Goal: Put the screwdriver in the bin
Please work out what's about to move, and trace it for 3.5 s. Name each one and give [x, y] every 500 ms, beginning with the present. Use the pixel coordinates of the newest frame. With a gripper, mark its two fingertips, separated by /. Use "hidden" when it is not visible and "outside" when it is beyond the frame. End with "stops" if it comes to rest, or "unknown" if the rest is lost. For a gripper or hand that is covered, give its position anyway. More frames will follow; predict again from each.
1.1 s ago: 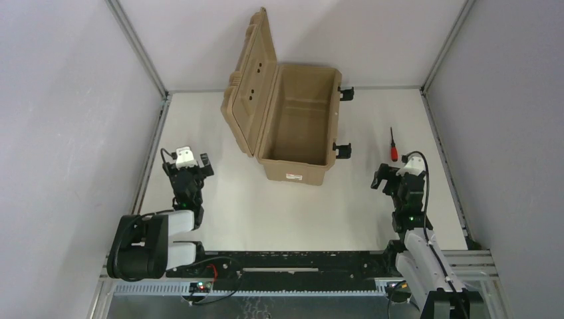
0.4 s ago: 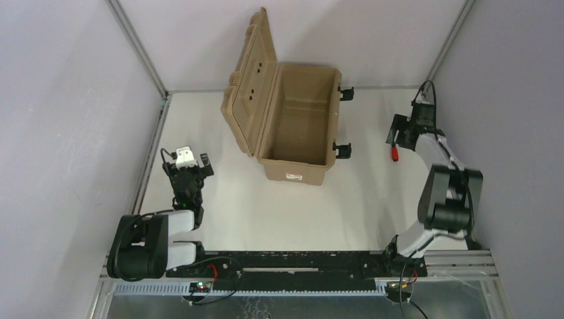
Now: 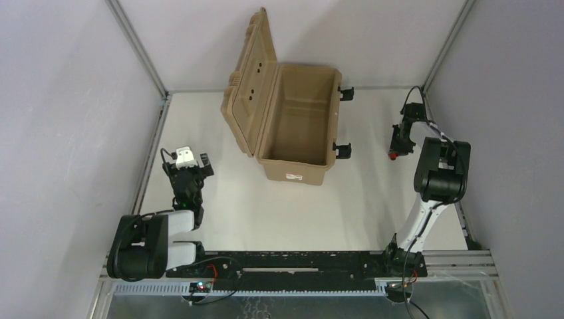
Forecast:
red-handled screwdriver: [393, 145] [390, 122] [351, 103] [299, 102] [300, 125] [300, 130] stops
right gripper: [390, 152]/[397, 153] [387, 131]/[393, 133] [348, 113]/[355, 116] [296, 112]/[304, 114] [293, 131]/[306, 132] [329, 124]/[346, 125] [383, 109]/[398, 112] [400, 106]/[415, 108]

